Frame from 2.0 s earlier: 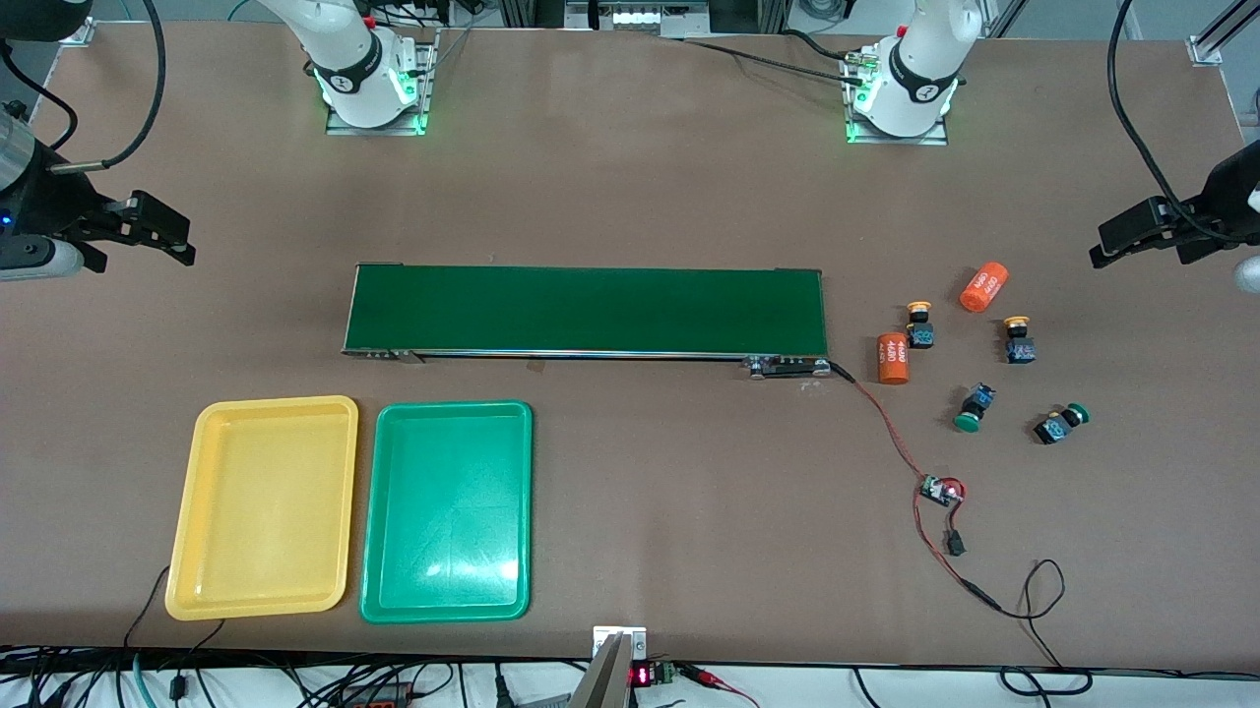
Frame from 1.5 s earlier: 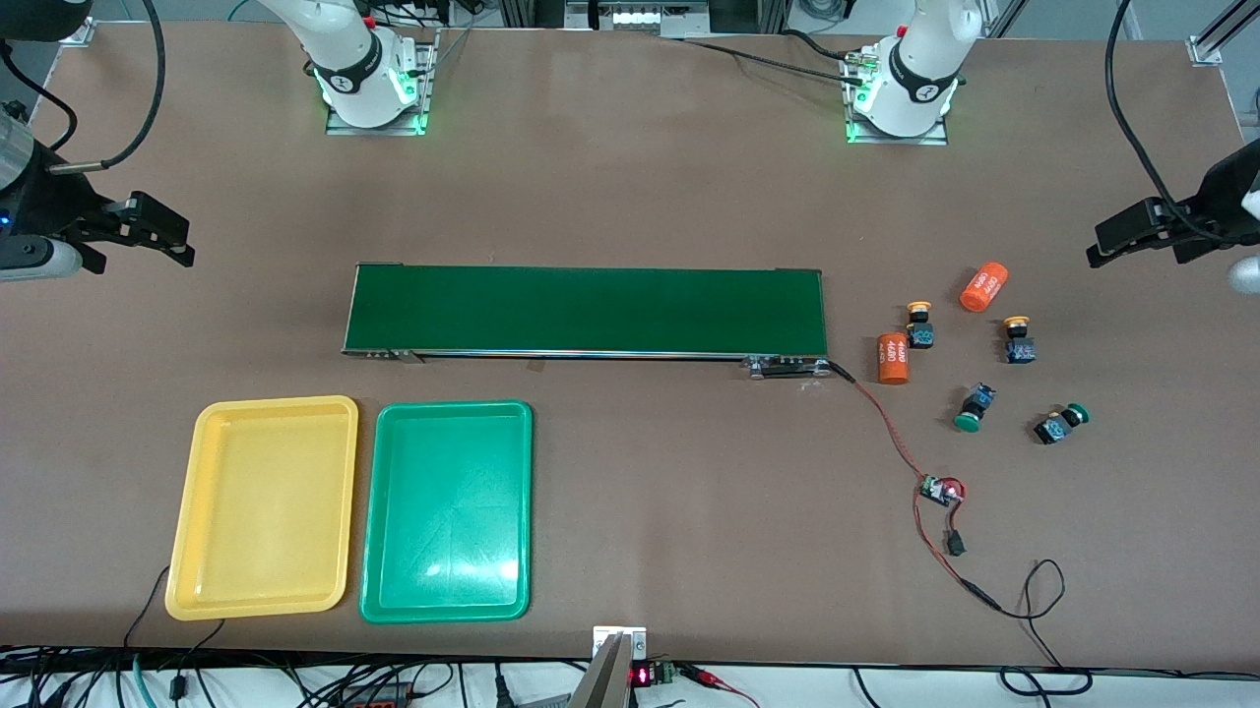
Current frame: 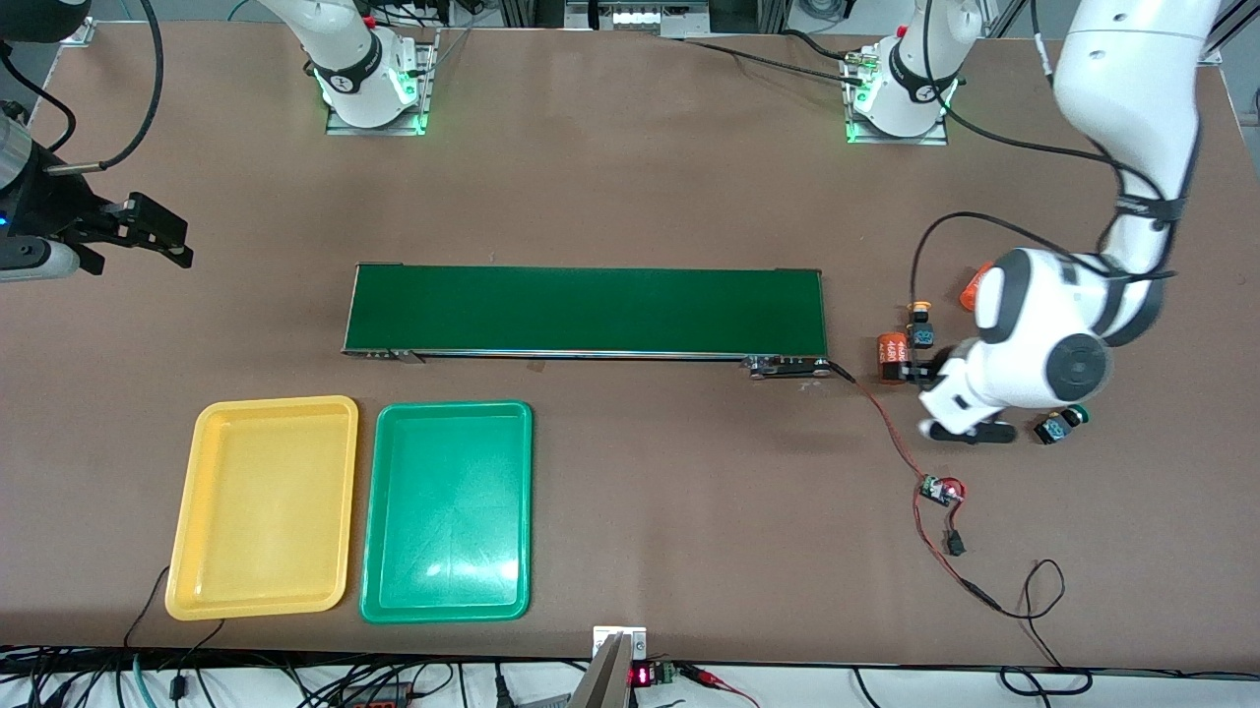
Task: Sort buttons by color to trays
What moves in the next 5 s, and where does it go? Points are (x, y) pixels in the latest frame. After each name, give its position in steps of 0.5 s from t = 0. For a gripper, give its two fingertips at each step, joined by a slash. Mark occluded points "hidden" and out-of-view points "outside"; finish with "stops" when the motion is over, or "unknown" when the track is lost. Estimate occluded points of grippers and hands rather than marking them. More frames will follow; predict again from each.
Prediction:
orange cylinder: (894, 358) (894, 358) (894, 358) (894, 358) (894, 358) (884, 352) (809, 310) (779, 303) (776, 316) (768, 320) (755, 308)
robot's left gripper: (888, 373)/(941, 375) (862, 365)/(913, 373) (870, 356)/(920, 367) (872, 347)/(917, 356) (866, 358)/(908, 367) (867, 360)/(893, 367) (798, 313)/(823, 332) (759, 293)/(767, 318) (771, 308)/(771, 334) (775, 303)/(777, 345) (864, 325)/(884, 376)

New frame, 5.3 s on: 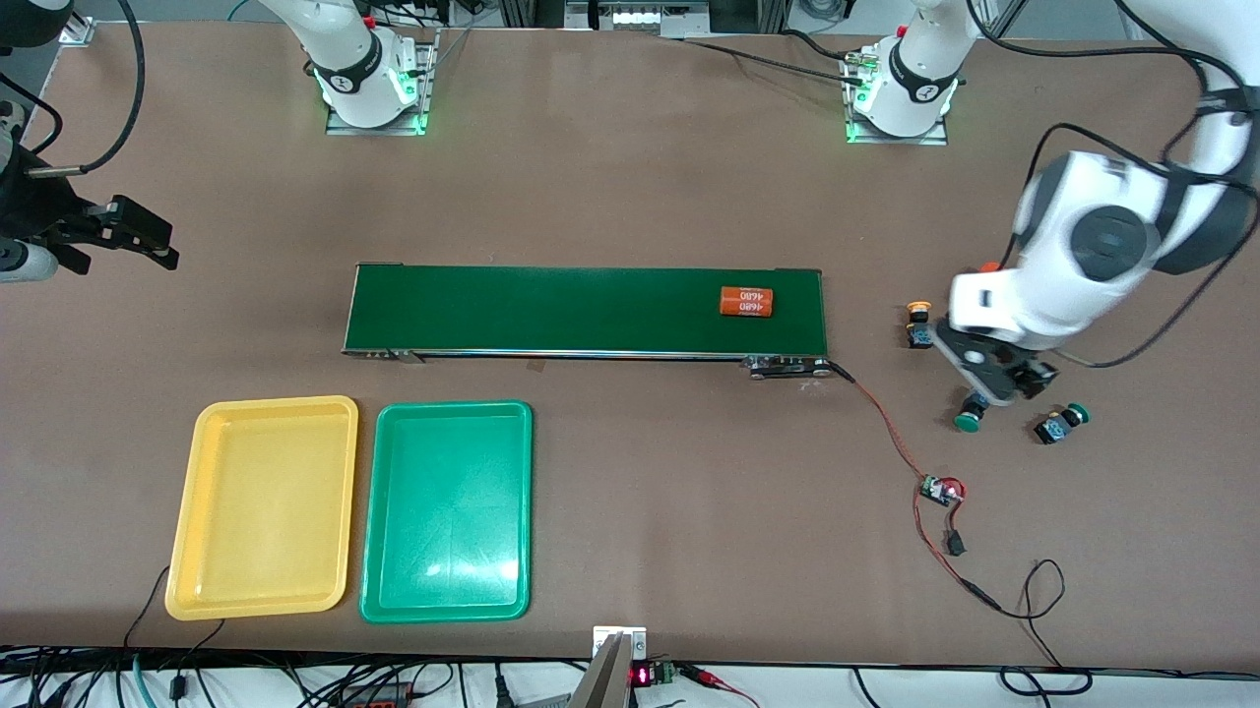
orange cylinder: (746, 301) (734, 299) (722, 305) (710, 311) (698, 308) (685, 307) (672, 307) (660, 307) (648, 307) (636, 307) (624, 305)
orange cylinder: (982, 285) (982, 285) (982, 291) (976, 285) (973, 280) (958, 285) (932, 302) (907, 319) (836, 306) (780, 293) (756, 300)
robot's left gripper: (956, 340)/(1000, 386) (962, 306)/(1009, 334) (972, 283)/(1014, 312) (946, 266)/(985, 295) (953, 269)/(991, 300) (952, 255)/(988, 285) (961, 266)/(978, 285) (949, 315)/(961, 343) (826, 296)/(826, 324) (771, 278)/(767, 304) (754, 287)/(750, 314)
robot's right gripper: (91, 267)/(172, 263) (92, 274)/(173, 270) (93, 275)/(174, 271) (98, 278)/(178, 274) (140, 304)/(214, 300) (150, 293)/(222, 288) (175, 257)/(241, 254) (206, 223)/(268, 219) (243, 230)/(304, 222) (298, 221)/(356, 223) (322, 217)/(378, 229)

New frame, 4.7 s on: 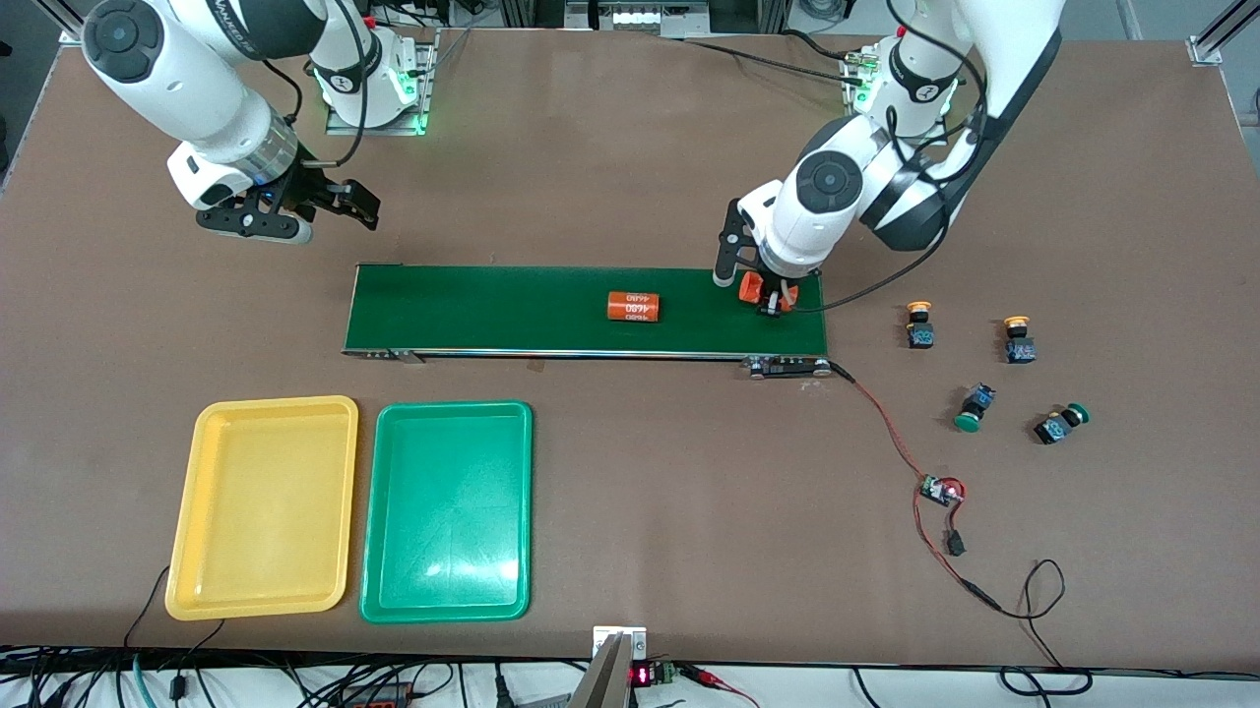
orange cylinder: (632, 307) (620, 305) (607, 305) (595, 305) (583, 305) (571, 305) (559, 305) (546, 305) (532, 305) (520, 305) (506, 305)
orange cylinder: (768, 291) (750, 305) (737, 305) (725, 305) (712, 305) (700, 307) (687, 307) (674, 307) (660, 307) (648, 307) (634, 307)
green push button: (974, 407) (974, 407) (974, 407) (974, 407) (974, 407) (975, 407) (979, 405) (980, 403) (974, 403) (913, 378) hidden
robot's left gripper: (766, 281)/(761, 308) (757, 291)/(753, 328) (875, 339)/(892, 392) (951, 372)/(995, 413) (940, 383)/(982, 414) (943, 385)/(985, 415) (950, 388)/(992, 418) (963, 387)/(1006, 417) (964, 383)/(985, 399) (923, 367)/(943, 381) (791, 286)/(814, 294)
robot's right gripper: (313, 217)/(371, 225) (329, 220)/(385, 230) (339, 229)/(398, 232) (339, 234)/(398, 233) (340, 234)/(399, 233) (342, 234)/(402, 232) (342, 233)/(401, 231) (341, 232)/(401, 230) (339, 233)/(399, 231) (332, 239)/(393, 237) (321, 248)/(383, 247)

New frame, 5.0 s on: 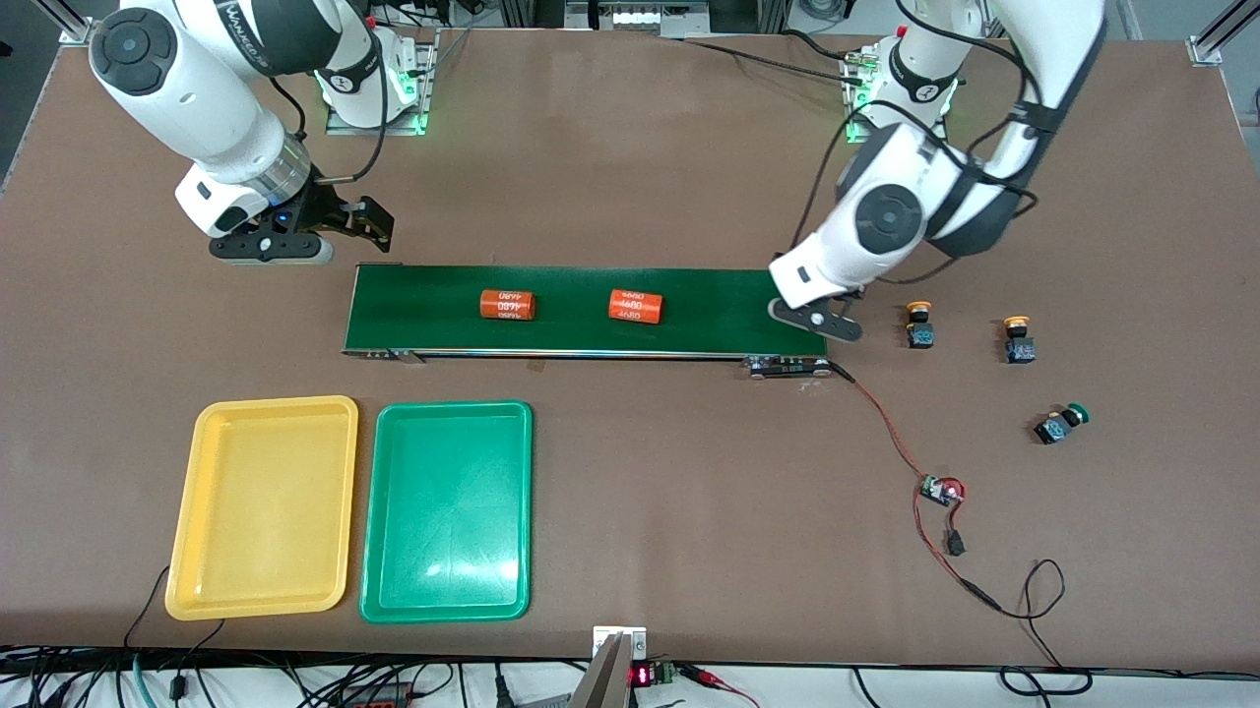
orange cylinder: (506, 305) (496, 305) (483, 303) (471, 303) (460, 303) (449, 303) (437, 303) (426, 303) (415, 303) (404, 303) (393, 303)
orange cylinder: (634, 307) (624, 307) (611, 305) (600, 305) (589, 305) (577, 305) (565, 305) (553, 305) (541, 305) (530, 305) (519, 305)
green push button: hidden hidden (756, 301) (749, 301) (737, 301) (726, 301) (715, 301) (703, 301) (691, 301) (680, 301) (669, 301)
robot's left gripper: (789, 285)/(812, 292) (761, 286)/(784, 291) (784, 309)/(838, 317) (966, 358)/(1017, 370) (1038, 388)/(1090, 416) (1041, 415)/(1087, 453) (1045, 422)/(1092, 461) (1038, 419)/(1081, 456) (1045, 426)/(1063, 443) (1000, 400)/(1019, 417) (868, 330)/(890, 343)
robot's right gripper: (321, 248)/(383, 247) (314, 249)/(376, 249) (303, 247)/(365, 247) (303, 245)/(365, 245) (328, 247)/(390, 244) (344, 251)/(405, 247) (344, 252)/(405, 247) (344, 252)/(405, 247) (344, 252)/(404, 247) (344, 252)/(405, 247) (362, 250)/(424, 248)

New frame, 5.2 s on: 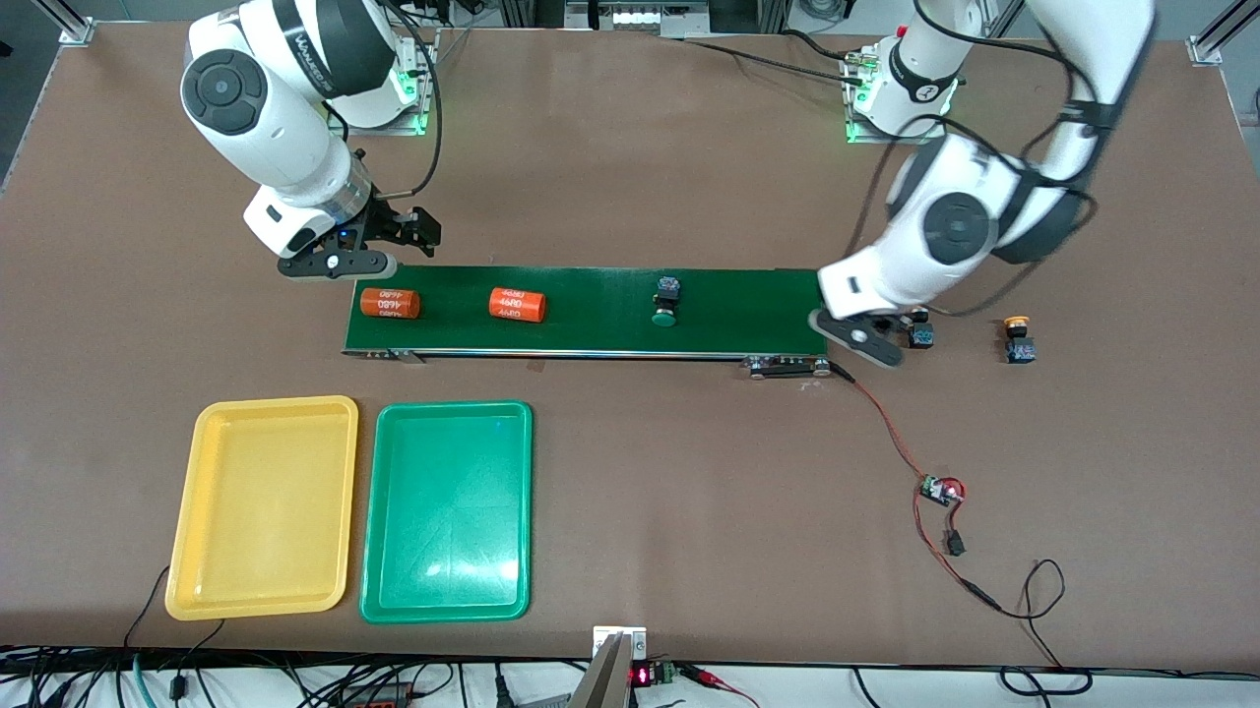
orange cylinder: (390, 303) (380, 303) (369, 304) (355, 307) (328, 311) (301, 315) stops
orange cylinder: (516, 305) (506, 305) (495, 305) (483, 305) (472, 305) (460, 305) (448, 306) (434, 303) (422, 303) (409, 303) (402, 303)
green push button: (665, 301) (654, 301) (643, 301) (632, 301) (620, 300) (608, 299) (596, 299) (582, 299) (570, 299) (561, 299) (545, 313)
green push button: hidden hidden hidden (754, 307) (746, 307) (734, 307) (722, 307) (710, 307) (698, 307) (684, 307) (672, 307)
yellow push button: (919, 324) (919, 324) (919, 324) hidden hidden (919, 324) (919, 324) (919, 324) (919, 326) (898, 326) (825, 307)
robot's left gripper: (829, 310)/(851, 321) (750, 290)/(772, 298) (752, 308)/(774, 315) (769, 332)/(809, 343) (904, 348)/(958, 352) (901, 341)/(949, 342) (890, 333)/(936, 335) (893, 332)/(938, 333) (907, 330)/(932, 330) (892, 335)/(915, 339) (806, 307)/(829, 314)
robot's right gripper: (365, 254)/(427, 252) (356, 264)/(416, 264) (348, 275)/(409, 276) (366, 296)/(425, 297) (394, 329)/(453, 329) (405, 331)/(463, 331) (460, 305)/(516, 308) (508, 290)/(562, 294) (527, 286)/(580, 293) (530, 288)/(581, 295) (543, 299)/(565, 302)

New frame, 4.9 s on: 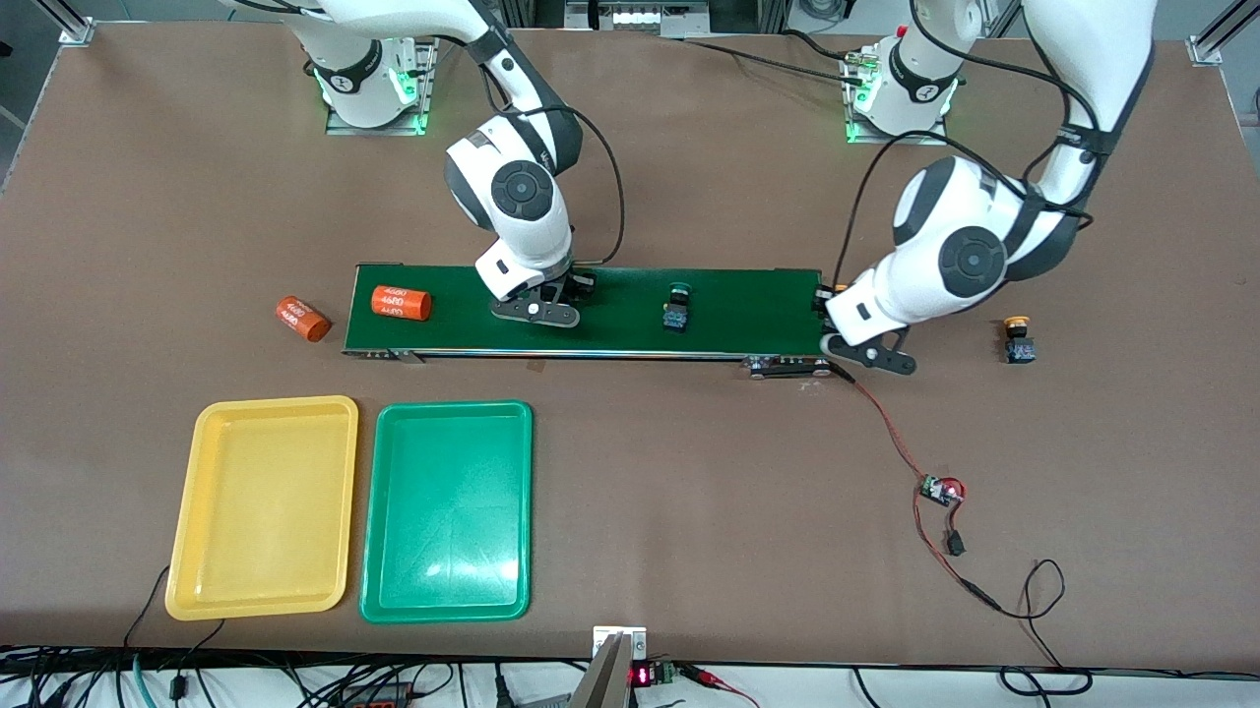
orange cylinder: (402, 303) hidden hidden hidden hidden hidden (323, 279) stops
green push button: (559, 299) (503, 354) (446, 409) (422, 440) (424, 447) stops
green push button: (675, 307) (663, 306) (651, 305) (637, 305) (625, 305) (612, 305) (600, 305) (586, 305) (576, 305) (572, 307) (561, 311)
yellow push button: (831, 307) (807, 308) (783, 310) (765, 311) (753, 311) (740, 311) (728, 311) (714, 311) (702, 311) (690, 309) (681, 309)
yellow push button: (1018, 340) (1018, 340) (1018, 340) (1018, 340) (1018, 340) (1018, 340) (1018, 340) (1018, 340) (1018, 341) (1009, 352) (927, 350)
robot's left gripper: (822, 314)/(845, 321) (777, 306)/(800, 312) (762, 318)/(799, 329) (919, 351)/(974, 361) (1009, 359)/(1063, 364) (1004, 356)/(1055, 362) (1004, 350)/(1053, 355) (998, 342)/(1042, 348) (1002, 343)/(1027, 347) (1002, 359)/(1023, 365) (904, 354)/(927, 363)
robot's right gripper: (540, 297)/(570, 301) (514, 333)/(538, 336) (419, 416)/(444, 416) (406, 442)/(430, 442) (406, 448)/(440, 448) (395, 423)/(452, 421) (462, 331)/(517, 337) (511, 295)/(565, 307) (530, 302)/(583, 311) (545, 314)/(588, 320) (549, 326)/(571, 330)

